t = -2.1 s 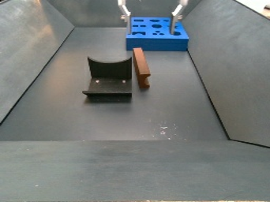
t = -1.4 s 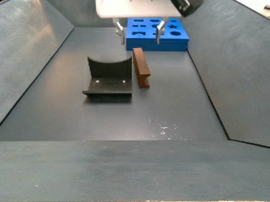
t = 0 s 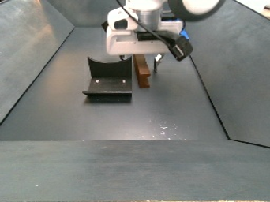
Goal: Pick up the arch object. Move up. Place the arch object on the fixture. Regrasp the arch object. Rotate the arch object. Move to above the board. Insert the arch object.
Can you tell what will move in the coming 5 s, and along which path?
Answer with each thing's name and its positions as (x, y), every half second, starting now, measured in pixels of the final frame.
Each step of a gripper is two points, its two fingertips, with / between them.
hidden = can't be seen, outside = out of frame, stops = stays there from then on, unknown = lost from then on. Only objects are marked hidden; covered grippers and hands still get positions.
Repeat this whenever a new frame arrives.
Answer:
brown arch-profile block: (141, 68) (143, 68) (143, 67) (145, 69) (144, 59) (144, 42) (143, 27) (142, 12) (130, 8) (113, 11) (106, 16)
gripper: (128, 71)/(153, 69) (135, 71)/(146, 70) (135, 70)/(146, 70) (136, 72)/(147, 71) (136, 64)/(148, 63) (136, 52)/(148, 51) (136, 35)/(149, 35) (136, 15)/(150, 15) (120, 19)/(137, 21) (105, 21)/(122, 23) (99, 20)/(115, 22)

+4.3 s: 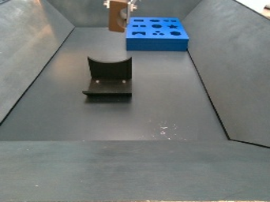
brown arch-profile block: (119, 9) (106, 15) (107, 18) (107, 19) (109, 44) (109, 51) (109, 58) (109, 60) stops
gripper: (111, 20)/(127, 22) (99, 21)/(115, 23) (100, 20)/(116, 21) (100, 18)/(116, 19) (102, 39)/(117, 39) (102, 61)/(115, 61) (102, 62)/(116, 62) (91, 51)/(123, 51) (86, 27)/(121, 28) outside outside

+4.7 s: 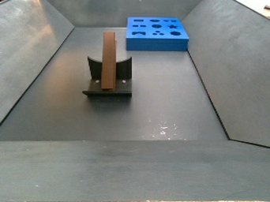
brown arch-profile block: (109, 61) (109, 61) (109, 61) (109, 61) (109, 61) (109, 61) (109, 61) (109, 61) (109, 61) (112, 58) (119, 50)
gripper: outside outside outside outside outside outside outside (90, 14)/(124, 11) (92, 38)/(124, 36) (102, 49)/(116, 49) (109, 38)/(124, 37)

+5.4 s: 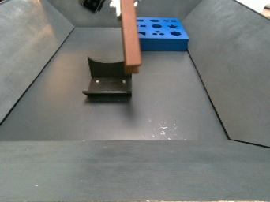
brown arch-profile block: (130, 33) (148, 18) (162, 15) (176, 12) (177, 14) (175, 16) (173, 18) (174, 19) (174, 19) (174, 19) (174, 24)
gripper: (117, 21)/(134, 21) (133, 1)/(151, 1) outside outside outside outside outside outside/(183, 0) outside/(181, 1) outside/(180, 1) outside/(178, 2)

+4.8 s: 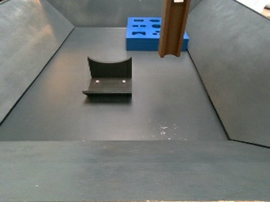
brown arch-profile block: (174, 19) (172, 32) (170, 49) (169, 58) stops
gripper: outside/(178, 1) (172, 7)/(176, 12) (169, 32)/(172, 38) (167, 43)/(169, 49) (167, 43)/(169, 49) (165, 37)/(170, 51) (169, 14)/(176, 26) (165, 13)/(182, 24) (160, 14)/(187, 23) (157, 15)/(191, 22) (155, 16)/(192, 20)

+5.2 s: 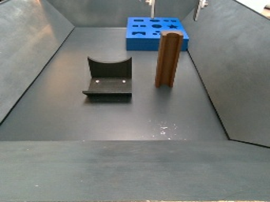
brown arch-profile block: (168, 59) (168, 59) (168, 59) (170, 50) (175, 23) (178, 3) hidden hidden hidden hidden hidden
gripper: (155, 17)/(192, 19) (155, 26)/(191, 27) (153, 47)/(185, 47) (163, 37)/(178, 37) (166, 12)/(182, 11) outside outside outside outside outside outside

